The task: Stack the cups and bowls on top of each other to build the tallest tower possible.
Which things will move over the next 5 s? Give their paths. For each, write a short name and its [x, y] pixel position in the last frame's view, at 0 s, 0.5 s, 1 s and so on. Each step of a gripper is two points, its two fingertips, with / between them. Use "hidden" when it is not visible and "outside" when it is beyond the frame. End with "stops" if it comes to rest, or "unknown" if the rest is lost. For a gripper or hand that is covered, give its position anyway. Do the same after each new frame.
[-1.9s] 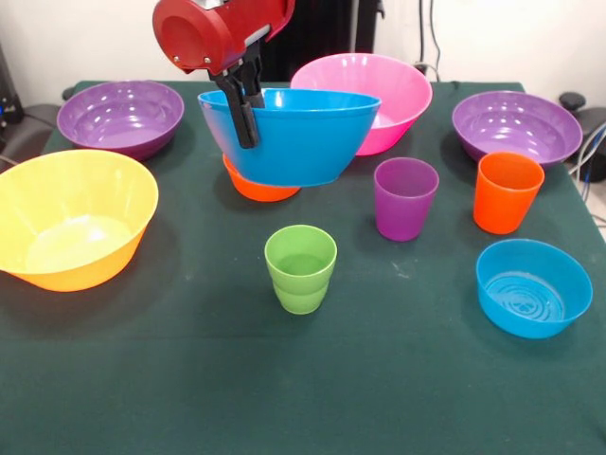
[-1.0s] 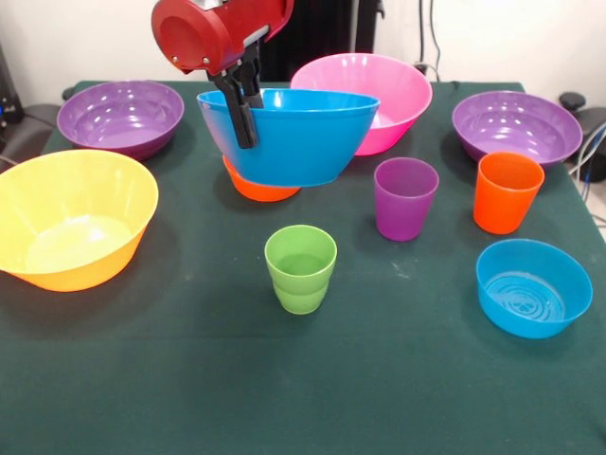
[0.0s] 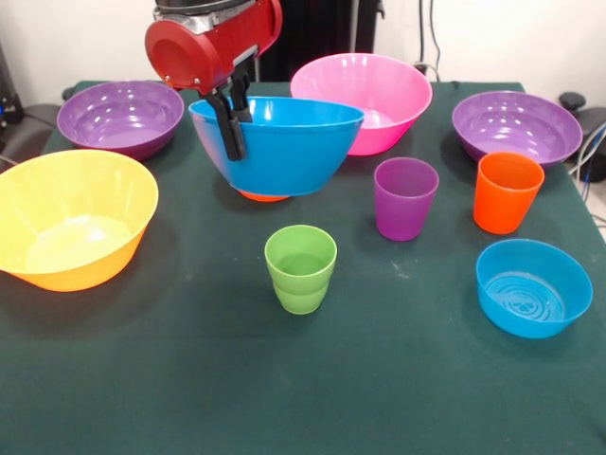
large blue bowl: [276, 144] [272, 144] [271, 144] [271, 144] [271, 144] [275, 145] [290, 150] [300, 163] [295, 178] [294, 188] [295, 202]
robot gripper: [237, 157]/[249, 145] [231, 158]/[244, 146] [229, 158]/[242, 146] [229, 158]/[242, 146] [229, 158]/[242, 146] [235, 159]/[248, 147] [253, 166]/[264, 154] [263, 182]/[274, 168] [256, 198]/[268, 184] [253, 209]/[265, 194] [257, 225]/[268, 209]

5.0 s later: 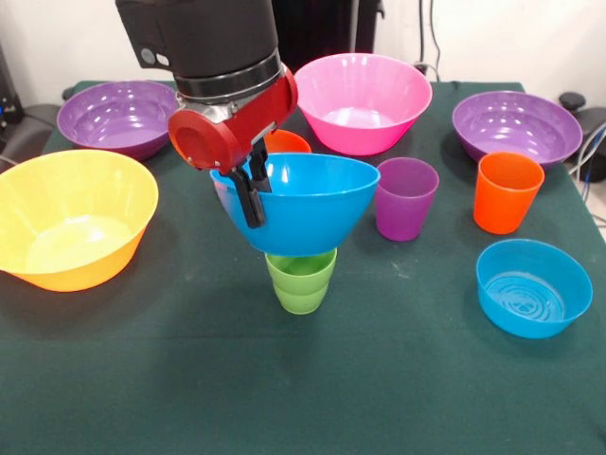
large blue bowl: [295, 202] [303, 207] [304, 207] [304, 208] [305, 207] [305, 206] [306, 206] [307, 205] [310, 208] [300, 222] [298, 220]
robot gripper: [257, 225]/[268, 209] [267, 232]/[277, 215] [269, 233]/[279, 216] [269, 234]/[280, 217] [263, 234]/[275, 217] [258, 234]/[270, 217] [260, 234]/[271, 217] [261, 234]/[273, 217] [268, 239]/[278, 222] [257, 255]/[268, 236] [243, 254]/[256, 236]

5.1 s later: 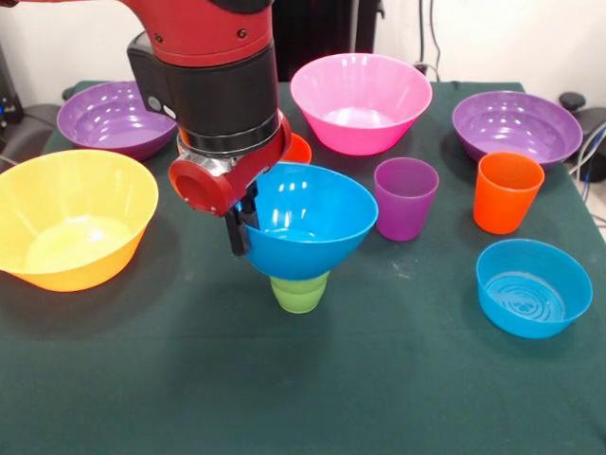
large blue bowl: [298, 219] [291, 209] [291, 207] [291, 204] [293, 185] [294, 175] [296, 176] [301, 179] [304, 183] [310, 183] [310, 173]
robot gripper: [241, 253]/[254, 235] [231, 244]/[246, 227] [234, 242]/[249, 224] [239, 238]/[253, 220] [246, 223]/[259, 205] [247, 215]/[261, 197] [250, 217]/[263, 199] [259, 224]/[271, 206] [265, 232]/[277, 214] [268, 234]/[280, 216] [265, 225]/[277, 206]

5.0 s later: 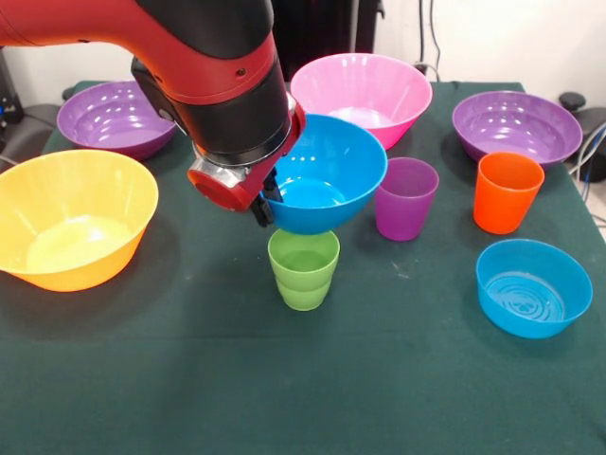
large blue bowl: [310, 173] [307, 169] [305, 173] [305, 183] [305, 191] [306, 195] [306, 196] [306, 196] [307, 202] [309, 209] [312, 208]
robot gripper: [265, 225]/[277, 206] [260, 220]/[274, 201] [257, 223]/[270, 204] [257, 231]/[270, 212] [256, 238]/[269, 219] [257, 243]/[270, 224] [258, 244]/[271, 225] [258, 244]/[272, 225] [260, 250]/[273, 231] [262, 256]/[276, 237] [266, 259]/[278, 239]

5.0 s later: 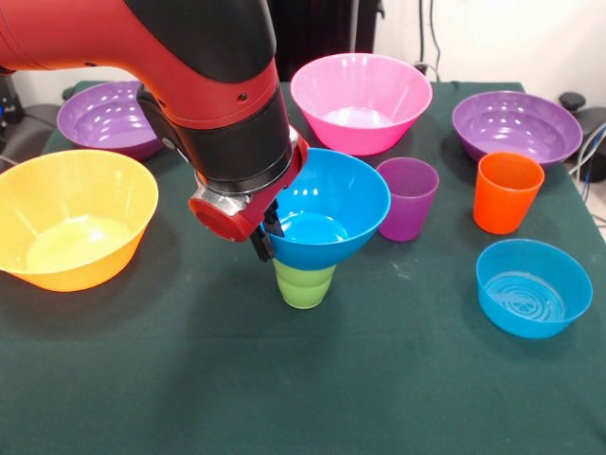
robot gripper: [266, 259]/[278, 239] [266, 259]/[278, 239] [265, 259]/[278, 239] [264, 259]/[277, 239] [264, 259]/[277, 239] [262, 261]/[277, 238] [254, 272]/[284, 233] [253, 276]/[287, 232] [255, 276]/[288, 232] [252, 275]/[286, 231] [243, 269]/[278, 226]

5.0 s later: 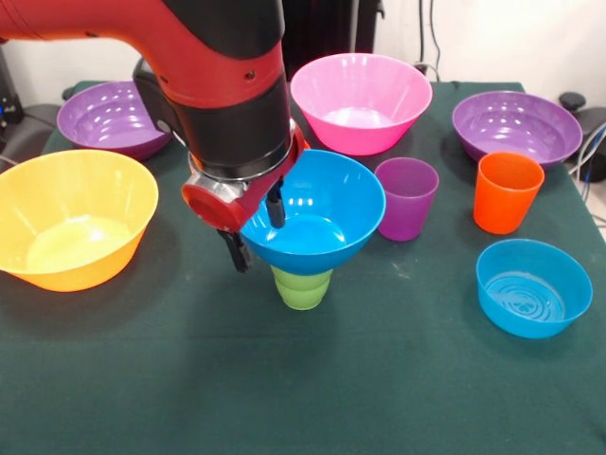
robot gripper: [243, 269]/[278, 226] [220, 252]/[259, 207] [188, 216]/[233, 172] [150, 176]/[202, 134] [133, 149]/[191, 106] [144, 145]/[201, 104] [184, 147]/[236, 106] [273, 144]/[313, 101] [386, 145]/[410, 100] [501, 150]/[505, 104] [502, 154]/[506, 110]

